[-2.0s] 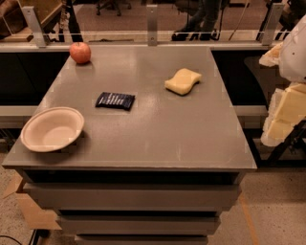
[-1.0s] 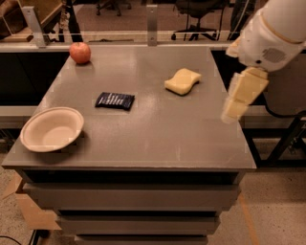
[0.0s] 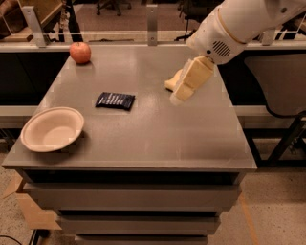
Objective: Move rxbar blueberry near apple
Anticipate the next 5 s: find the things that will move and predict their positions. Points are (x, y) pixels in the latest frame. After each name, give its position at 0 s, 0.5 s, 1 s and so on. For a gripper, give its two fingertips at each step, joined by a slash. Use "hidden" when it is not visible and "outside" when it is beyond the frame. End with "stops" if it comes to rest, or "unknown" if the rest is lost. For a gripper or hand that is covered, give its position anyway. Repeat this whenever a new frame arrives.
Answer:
dark blue snack bar: (115, 101) (115, 101) (115, 101) (115, 101) (115, 101) (115, 101) (115, 101) (115, 101) (116, 94) (118, 75) (117, 62)
robot gripper with yellow fingers: (175, 102)/(176, 91) (167, 103)/(169, 92) (143, 104)/(145, 94) (121, 107)/(125, 95) (109, 111)/(114, 98) (104, 114)/(110, 99) (102, 117)/(109, 100) (102, 112)/(108, 100) (104, 102)/(109, 92) (107, 83)/(110, 74) (106, 70)/(109, 61)

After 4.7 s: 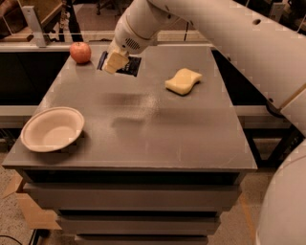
dark blue snack bar: (119, 64) (117, 61) (113, 57) (110, 55) (110, 56) (110, 58) (109, 59) (107, 61) (105, 63) stops
robot gripper with yellow fingers: (108, 72)/(110, 63) (105, 69)/(108, 60) (102, 65)/(104, 56) (99, 61)/(102, 53) (98, 61)/(101, 53) (98, 62)/(101, 55) (98, 64)/(101, 56) (96, 66)/(99, 58) (94, 67)/(98, 59) stops

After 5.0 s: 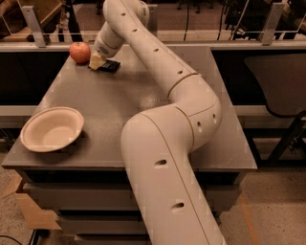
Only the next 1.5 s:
robot gripper with yellow fingers: (93, 68)/(97, 60) (90, 73)/(96, 59) (88, 75)/(96, 59) (88, 75)/(96, 59)

